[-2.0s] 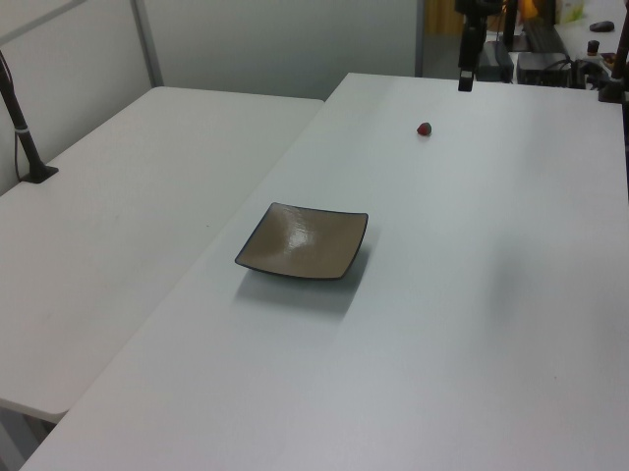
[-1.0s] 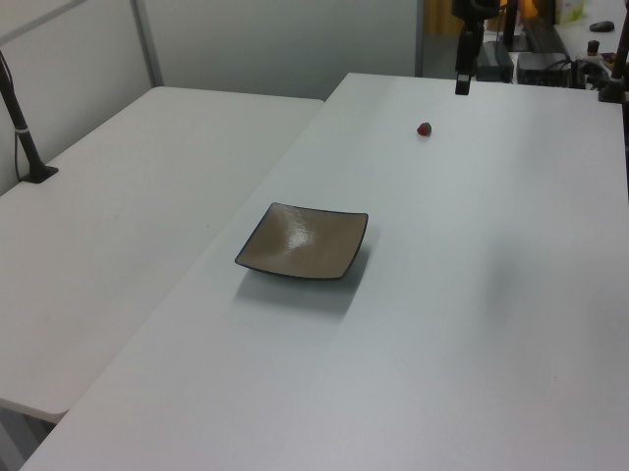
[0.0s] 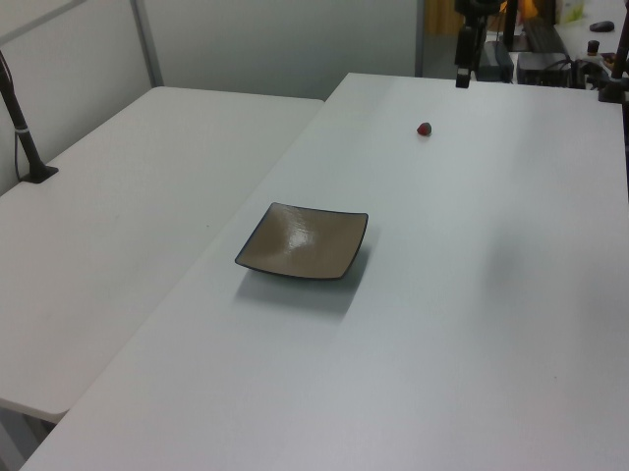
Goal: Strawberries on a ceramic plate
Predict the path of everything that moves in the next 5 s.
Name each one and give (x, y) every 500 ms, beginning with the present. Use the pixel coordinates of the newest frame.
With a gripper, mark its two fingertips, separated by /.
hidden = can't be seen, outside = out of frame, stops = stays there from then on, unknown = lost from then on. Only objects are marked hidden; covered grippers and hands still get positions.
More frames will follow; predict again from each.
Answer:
red strawberry: (425, 129) (425, 129) (425, 129) (425, 129) (425, 129) (425, 129) (425, 129) (425, 129) (425, 129) (422, 130) (413, 110)
black robot gripper: (462, 86)/(470, 69) (453, 77)/(467, 61) (440, 79)/(458, 63) (433, 84)/(453, 68) (424, 93)/(446, 77) (420, 99)/(443, 83) (414, 115)/(436, 98) (412, 126)/(433, 111) (413, 136)/(433, 121) (415, 135)/(425, 128) (407, 115)/(416, 108)

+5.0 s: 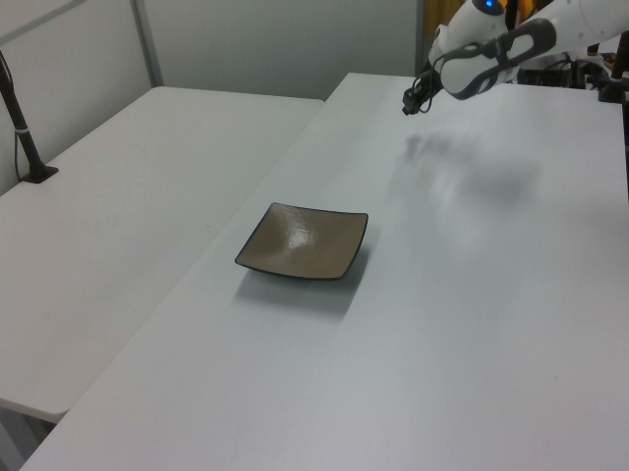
red strawberry: (413, 108) (406, 91) (401, 88) (387, 109) (366, 141) (343, 174) (324, 212) (314, 236) (310, 256) stops
black robot gripper: (406, 113)/(416, 106) (399, 96)/(409, 89) (393, 93)/(403, 85) (379, 115)/(389, 106) (358, 148)/(367, 137) (335, 181)/(344, 170) (317, 219)/(325, 207) (307, 232)/(317, 215) (302, 233)/(317, 210) (345, 187)/(362, 168) (429, 123)/(444, 105)

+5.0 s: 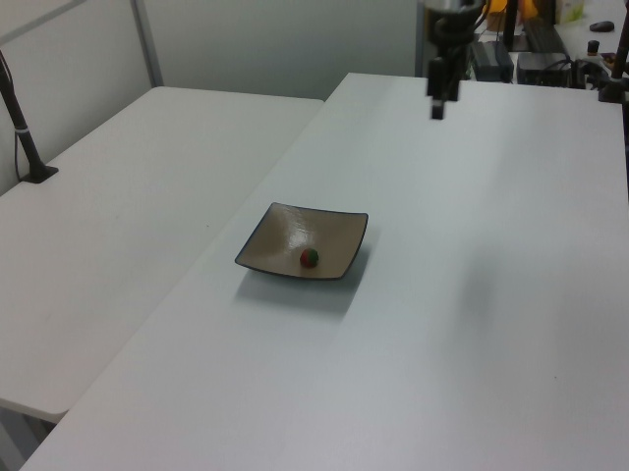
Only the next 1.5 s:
black robot gripper: (436, 118)/(451, 99) (474, 104)/(488, 83) (461, 101)/(474, 82) (440, 97)/(454, 80)

